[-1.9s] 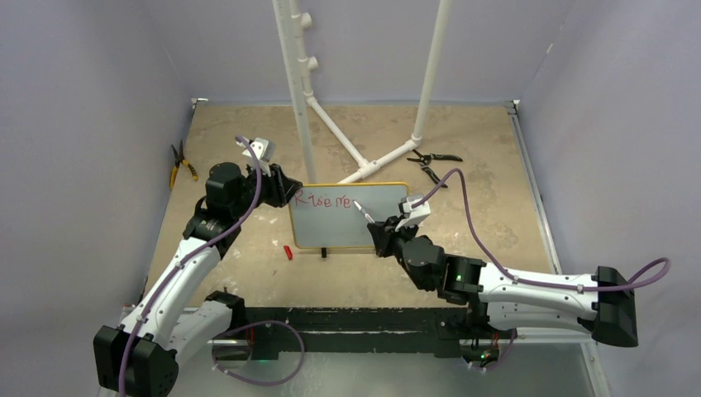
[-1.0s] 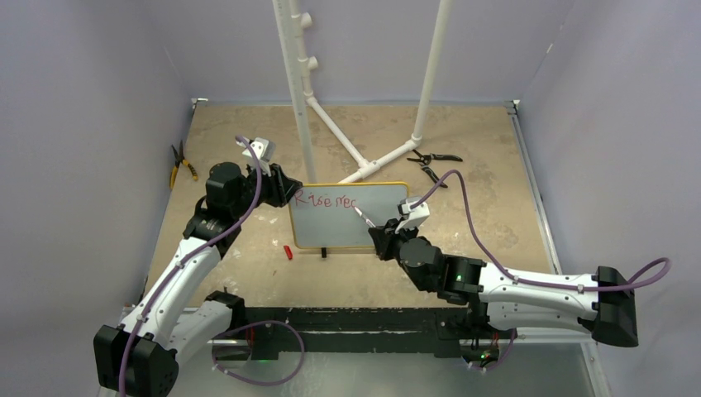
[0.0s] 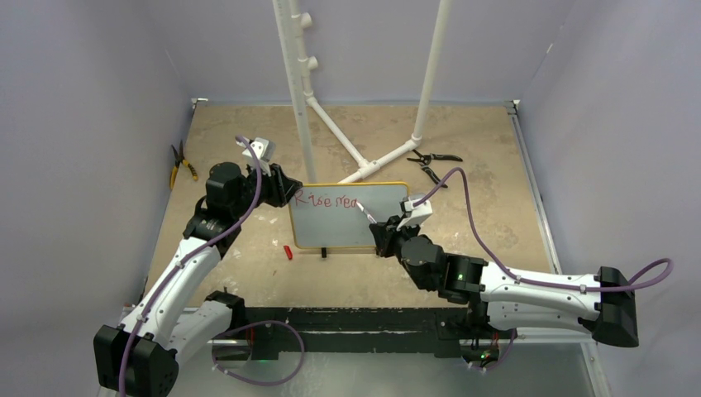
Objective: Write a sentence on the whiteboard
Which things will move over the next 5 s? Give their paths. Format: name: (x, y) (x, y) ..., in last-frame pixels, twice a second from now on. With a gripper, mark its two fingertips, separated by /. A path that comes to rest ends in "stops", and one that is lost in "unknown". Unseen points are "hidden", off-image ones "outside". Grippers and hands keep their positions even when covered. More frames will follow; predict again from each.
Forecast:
white marker with red tip: (370, 217) (374, 219) (377, 218) (377, 216) (375, 218) (381, 218) (384, 210) (382, 214) stops
robot's right gripper: (373, 223)/(375, 223) (375, 227)/(377, 227) (382, 222)/(384, 222) (381, 221)/(383, 221) (377, 223)/(380, 223) (384, 225)/(386, 224) (387, 217)/(389, 216) (386, 221)/(388, 221) stops

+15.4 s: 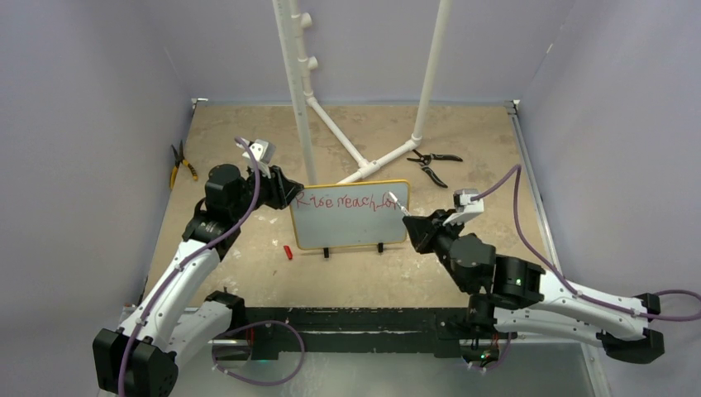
white marker with red tip: (403, 209) (362, 221) (339, 236) (326, 240) (326, 234) (324, 235) (327, 237) (329, 239) stops
robot's right gripper: (405, 216)/(407, 216) (362, 229)/(364, 228) (333, 253)/(335, 252) (327, 248)/(330, 247) (329, 238)/(331, 238) (326, 240)/(328, 239) (330, 241)/(332, 240) (333, 245)/(335, 244) (328, 245)/(330, 244) (336, 242)/(338, 242) (337, 243)/(339, 243)

